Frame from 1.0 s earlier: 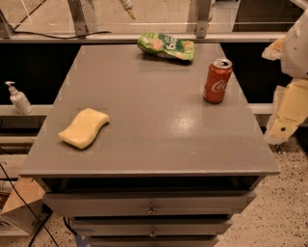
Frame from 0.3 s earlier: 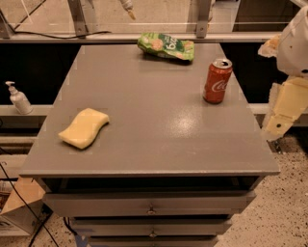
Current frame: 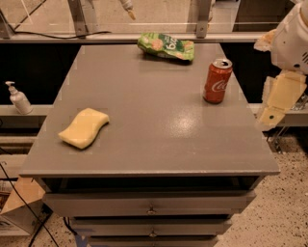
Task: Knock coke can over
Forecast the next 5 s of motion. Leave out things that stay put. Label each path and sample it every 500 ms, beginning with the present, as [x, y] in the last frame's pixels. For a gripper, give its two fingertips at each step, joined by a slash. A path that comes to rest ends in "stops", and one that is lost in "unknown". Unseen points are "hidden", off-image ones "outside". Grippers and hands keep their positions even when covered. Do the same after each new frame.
red coke can: [218, 81] [218, 81] [218, 81] [218, 81] [218, 81] [218, 81] [218, 81] [216, 80] [212, 79] [202, 72] [191, 72]
robot gripper: [261, 128]/[257, 46] [257, 126]/[254, 46] [243, 119]/[247, 45] [232, 105]/[247, 39] [221, 97]/[239, 40] [213, 93]/[233, 44] [211, 91]/[229, 53] [208, 88]/[222, 61] [203, 79]/[209, 64] [192, 75]/[198, 60] [181, 80]/[187, 63]

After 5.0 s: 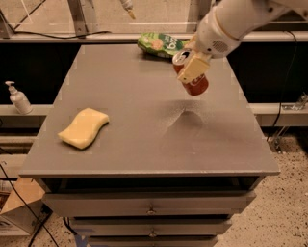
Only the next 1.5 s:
red coke can: [191, 72] [186, 82] [191, 86] [193, 86]
robot gripper: [181, 80]/[187, 63] [178, 92]/[181, 74] [183, 96]/[186, 78] [187, 97]/[189, 80]

